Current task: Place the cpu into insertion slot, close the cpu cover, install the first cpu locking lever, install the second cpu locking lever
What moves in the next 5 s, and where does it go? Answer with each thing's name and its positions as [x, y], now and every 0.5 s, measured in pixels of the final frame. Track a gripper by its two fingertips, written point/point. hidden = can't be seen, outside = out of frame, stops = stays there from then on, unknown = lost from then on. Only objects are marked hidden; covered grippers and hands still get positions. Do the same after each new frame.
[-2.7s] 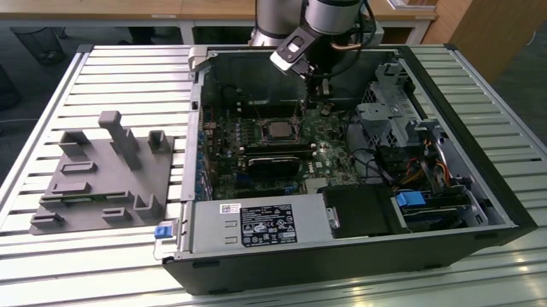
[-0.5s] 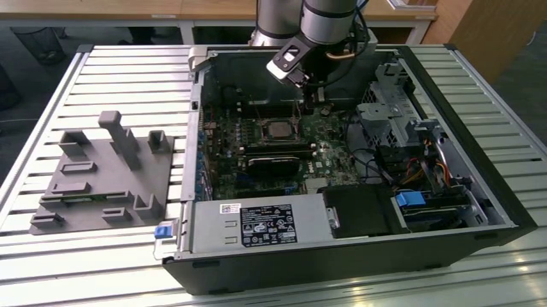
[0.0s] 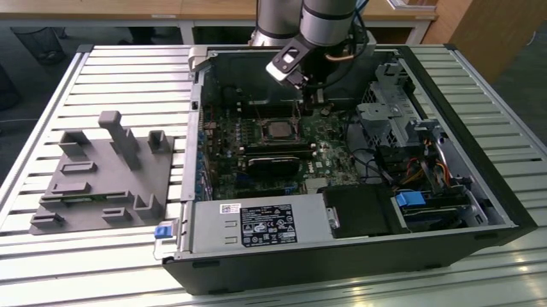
metal CPU socket cover: [297, 115] [297, 115] [297, 115] [297, 115] [295, 115] [293, 115] [289, 117] [286, 119] [285, 122] [283, 124] [281, 126]
gripper: [306, 120]/[306, 120] [305, 121]/[305, 121] [304, 122]/[304, 121] [303, 123]/[303, 123] [302, 124]/[302, 124] [299, 125]/[299, 124] [296, 125]/[296, 125] [292, 126]/[292, 126] [290, 127]/[290, 127] stops

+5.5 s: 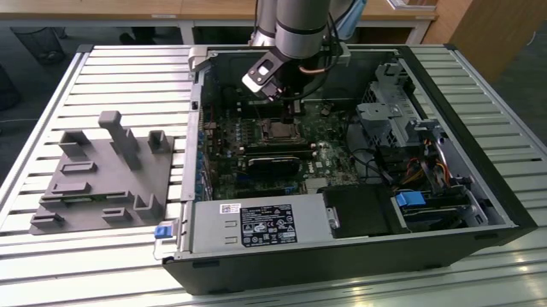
gripper: [287, 127]/[287, 127] [285, 128]/[285, 128] [284, 128]/[284, 128] [282, 129]/[282, 129] [281, 129]/[281, 129] [280, 130]/[280, 129] [278, 130]/[278, 130] [275, 132]/[275, 131] [274, 134]/[274, 134] stops

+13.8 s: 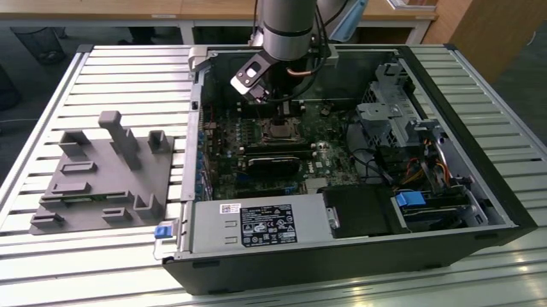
gripper: [279, 129]/[279, 129] [279, 128]/[279, 128] [279, 128]/[279, 128] [279, 128]/[279, 128] [279, 127]/[279, 127] [279, 127]/[279, 127] [279, 126]/[279, 126] [279, 125]/[279, 125] [279, 124]/[279, 123] [280, 120]/[280, 120] [280, 118]/[280, 118]

